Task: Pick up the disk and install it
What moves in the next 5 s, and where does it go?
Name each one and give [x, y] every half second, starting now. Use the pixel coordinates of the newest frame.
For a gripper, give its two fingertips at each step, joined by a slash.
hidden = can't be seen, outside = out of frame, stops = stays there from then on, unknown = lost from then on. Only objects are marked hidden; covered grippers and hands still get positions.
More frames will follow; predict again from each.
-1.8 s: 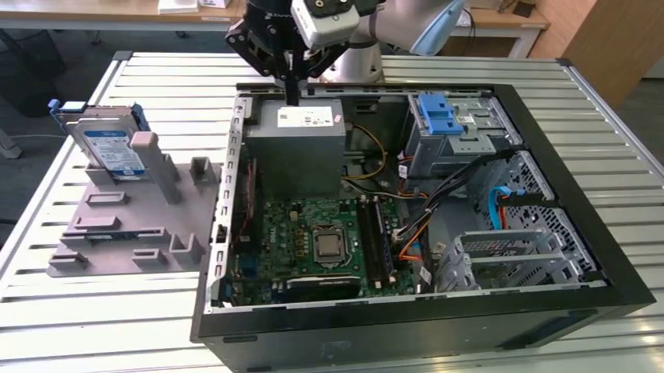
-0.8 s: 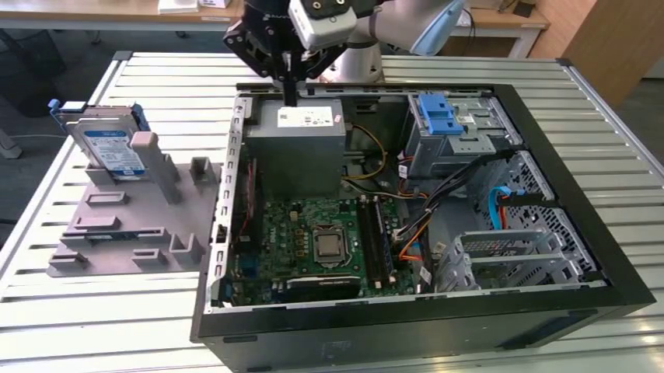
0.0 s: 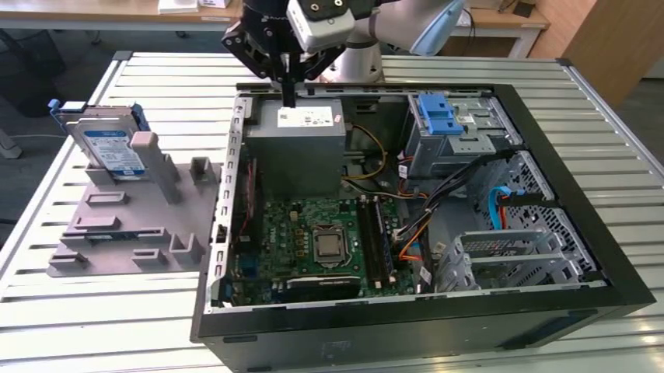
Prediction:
black robot gripper: [285, 107]/[293, 107] [285, 107]/[293, 107] [284, 108]/[291, 108] [279, 107]/[287, 107] [272, 106]/[280, 106] [268, 105]/[276, 105] [265, 105]/[273, 105] [262, 105]/[270, 105] [260, 105]/[268, 105] [257, 106]/[264, 106] [251, 105]/[258, 105]

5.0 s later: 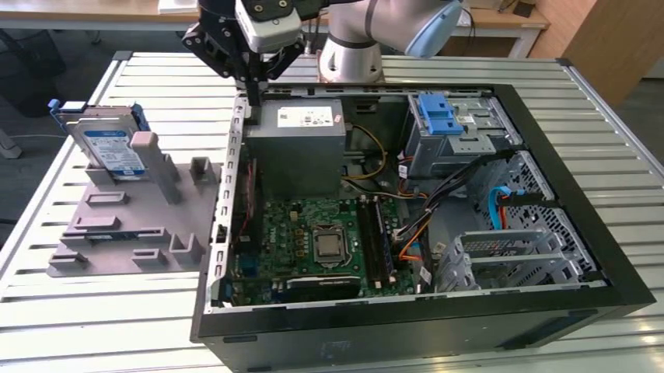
black robot gripper: [251, 105]/[258, 105] [246, 105]/[253, 105] [242, 105]/[250, 105] [241, 105]/[248, 105] [239, 105]/[246, 105] [238, 105]/[245, 105] [227, 103]/[234, 103] [216, 102]/[223, 102] [205, 101]/[212, 101] [194, 100]/[201, 100] [188, 99]/[195, 99]

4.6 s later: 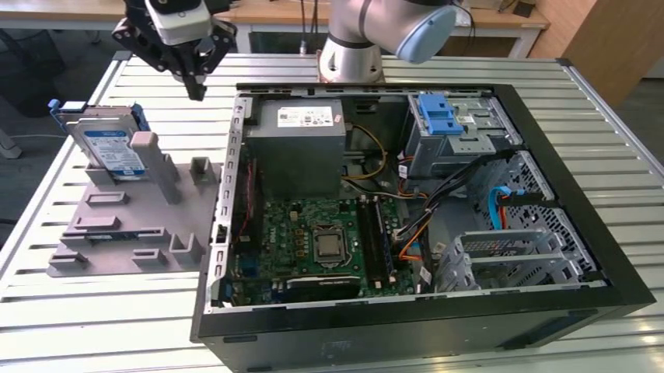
black robot gripper: [192, 99]/[199, 99] [187, 99]/[194, 99] [182, 98]/[189, 98] [176, 97]/[184, 97] [171, 97]/[178, 97] [165, 96]/[173, 96] [159, 95]/[166, 95] [153, 94]/[160, 94] [148, 95]/[156, 95] [144, 95]/[151, 95] [140, 95]/[147, 95]

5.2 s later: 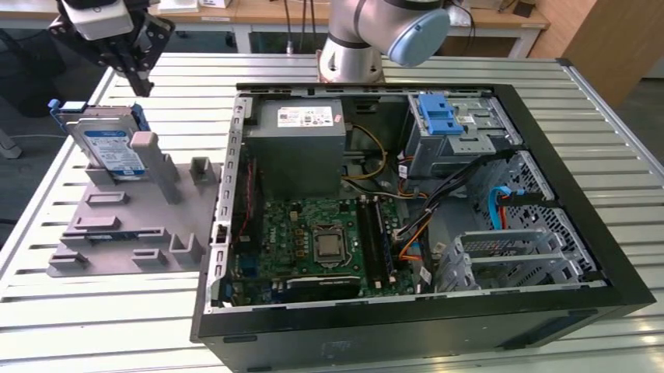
black robot gripper: [139, 95]/[146, 95] [136, 95]/[143, 95] [133, 95]/[140, 95] [126, 95]/[133, 95] [119, 95]/[126, 95] [112, 95]/[120, 95] [107, 95]/[114, 95] [101, 95]/[108, 95] [91, 96]/[99, 96] [81, 98]/[89, 98] [73, 98]/[80, 98]

